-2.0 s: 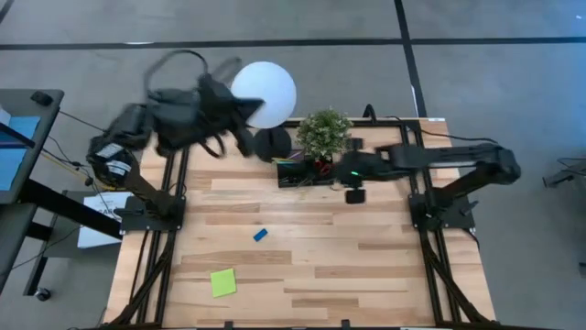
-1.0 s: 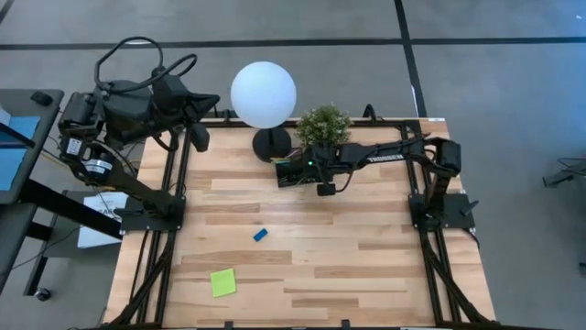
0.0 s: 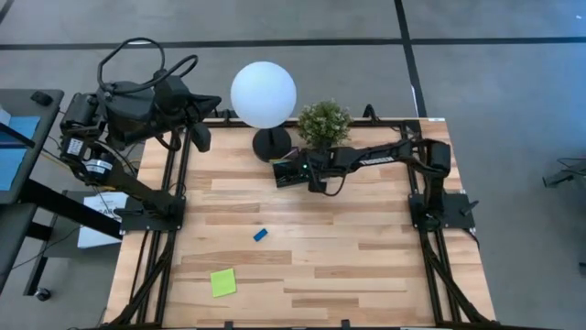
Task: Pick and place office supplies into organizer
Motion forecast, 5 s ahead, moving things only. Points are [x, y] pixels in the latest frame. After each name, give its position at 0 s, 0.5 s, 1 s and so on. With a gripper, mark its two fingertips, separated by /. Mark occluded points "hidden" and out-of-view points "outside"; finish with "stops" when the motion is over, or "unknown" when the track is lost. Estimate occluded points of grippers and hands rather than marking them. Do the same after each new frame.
red-handled scissors: hidden [300, 175] [296, 163] [297, 159] [298, 158] [298, 156] [294, 157] [289, 160] [293, 165] [287, 147] [276, 142]
robot's left gripper: [220, 98]/[220, 98] [224, 100]/[224, 100] [264, 134]/[264, 134] [288, 147]/[291, 157] [298, 152]/[298, 164] [302, 150]/[303, 161] [301, 153]/[301, 154] [276, 172]/[277, 172] [291, 193]/[291, 194] [278, 167]/[279, 167] [269, 154]/[270, 155]
robot's right gripper: [313, 170]/[313, 168] [309, 180]/[310, 179] [306, 152]/[306, 150] [309, 155]/[309, 154] [310, 155]/[310, 154] [309, 152]/[309, 150] [308, 152]/[308, 146] [327, 153]/[328, 146] [338, 157]/[340, 150] [357, 138]/[360, 131] [356, 122]/[360, 116]

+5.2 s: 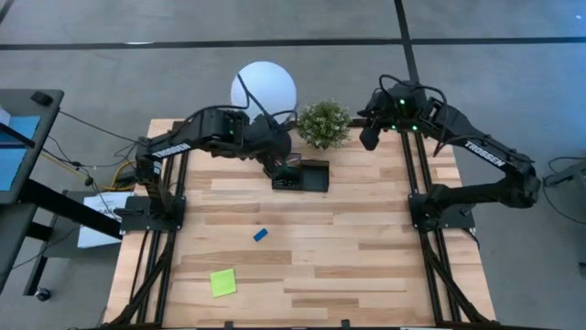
red-handled scissors: [273, 147] [280, 129] [287, 112] [288, 130] [282, 155] [270, 184] [279, 180] [283, 194] [288, 213] [304, 207] [326, 176]
robot's left gripper: [270, 145]/[271, 146] [264, 121]/[264, 123] [259, 92]/[258, 93] [274, 120]/[273, 122] [269, 189]/[270, 190] [251, 201]/[252, 202] [268, 191]/[269, 191] [271, 201]/[272, 200] [266, 229]/[267, 229] [281, 225]/[282, 226] [309, 196]/[310, 197]
robot's right gripper: [353, 120]/[356, 114] [349, 121]/[353, 116] [348, 121]/[351, 115] [344, 127]/[348, 121] [345, 133]/[348, 127] [347, 135]/[350, 129] [339, 160]/[337, 152] [308, 190]/[304, 182] [309, 202]/[305, 193] [336, 229]/[332, 221] [363, 189]/[365, 182]

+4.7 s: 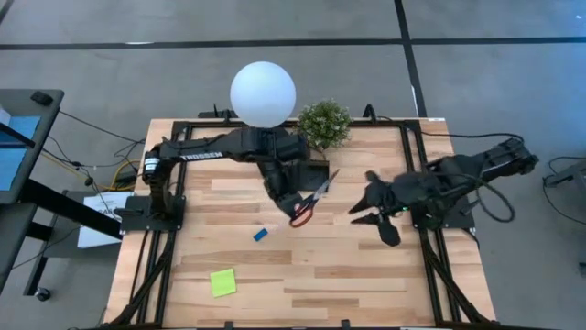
red-handled scissors: [311, 202] [332, 163] [335, 147] [338, 149] [355, 147] [355, 143] [334, 151] [322, 174] [315, 179] [311, 176] [300, 181]
robot's left gripper: [293, 219]/[294, 220] [321, 182]/[321, 183] [328, 165]/[328, 166] [326, 168]/[326, 169] [325, 159]/[325, 164] [293, 115]/[293, 121] [273, 106]/[272, 112] [263, 104]/[262, 111] [250, 104]/[248, 111] [228, 101]/[226, 110] [196, 91]/[194, 100]
robot's right gripper: [349, 224]/[347, 215] [360, 173]/[364, 168] [329, 163]/[331, 156] [326, 165]/[326, 164] [338, 163]/[339, 162] [362, 147]/[363, 146] [345, 161]/[346, 160] [339, 193]/[340, 192] [328, 188]/[328, 188] [320, 183]/[321, 183] [302, 186]/[303, 186]

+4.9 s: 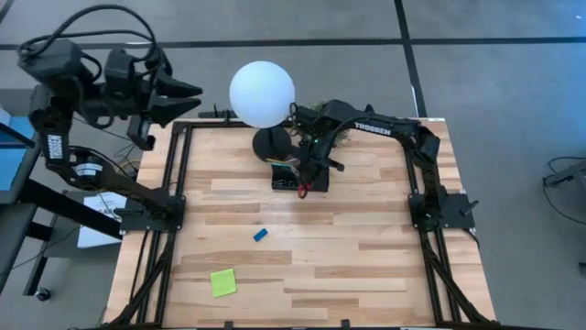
red-handled scissors: [300, 181] [297, 181] [294, 182] [291, 184] [287, 194] [281, 209] [274, 209] [270, 204] stops
robot's left gripper: [202, 89]/[200, 98] [187, 92]/[185, 101] [192, 99]/[191, 107] [223, 149]/[222, 156] [268, 188]/[268, 196] [284, 213]/[286, 220] [293, 233]/[295, 242] [276, 219]/[277, 227] [278, 220]/[278, 226] [278, 215]/[279, 221] [279, 214]/[279, 216]
robot's right gripper: [306, 188]/[307, 188] [300, 186]/[302, 187] [300, 182]/[301, 183] [298, 190]/[300, 191] [296, 195]/[298, 196] [293, 218]/[294, 219] [284, 219]/[285, 219] [280, 211]/[281, 212] [279, 210]/[280, 210] [280, 215]/[281, 216] [277, 214]/[278, 214]

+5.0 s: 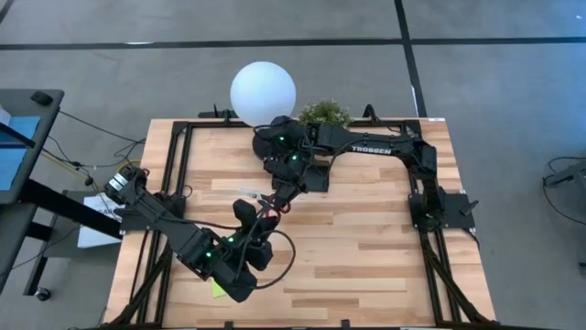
robot's right gripper: [277, 214]/[278, 214] [279, 204]/[280, 205] [286, 205]/[287, 206] [281, 208]/[282, 208] [278, 212]/[279, 213] [276, 211]/[278, 212] [271, 208]/[273, 209] [268, 206]/[270, 206] [261, 200]/[264, 200] stops

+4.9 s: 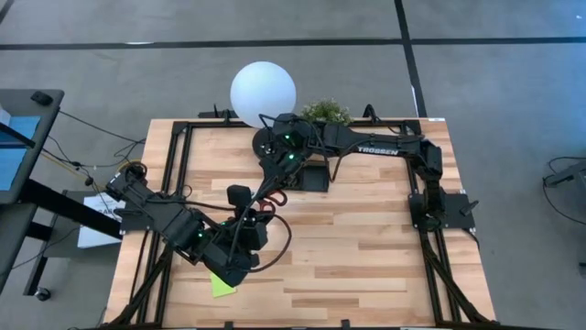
red-handled scissors: [262, 198] [261, 198] [261, 197] [261, 196] [261, 196] [260, 195] [260, 194] [264, 195] [269, 184] [275, 170] [279, 159]
robot's left gripper: [271, 211]/[271, 213] [271, 210]/[271, 212] [271, 210]/[271, 212] [271, 210]/[271, 212] [271, 209]/[271, 211] [271, 207]/[271, 209] [271, 208]/[271, 210] [273, 216]/[273, 218] [262, 203]/[263, 206] [232, 178]/[234, 180] [286, 185]/[287, 187]
robot's right gripper: [258, 200]/[260, 200] [256, 200]/[259, 200] [256, 200]/[259, 201] [256, 199]/[259, 200] [255, 198]/[259, 199] [254, 192]/[261, 196] [254, 189]/[263, 194] [253, 192]/[262, 197] [258, 185]/[265, 183] [310, 171]/[321, 163] [325, 167]/[335, 159]

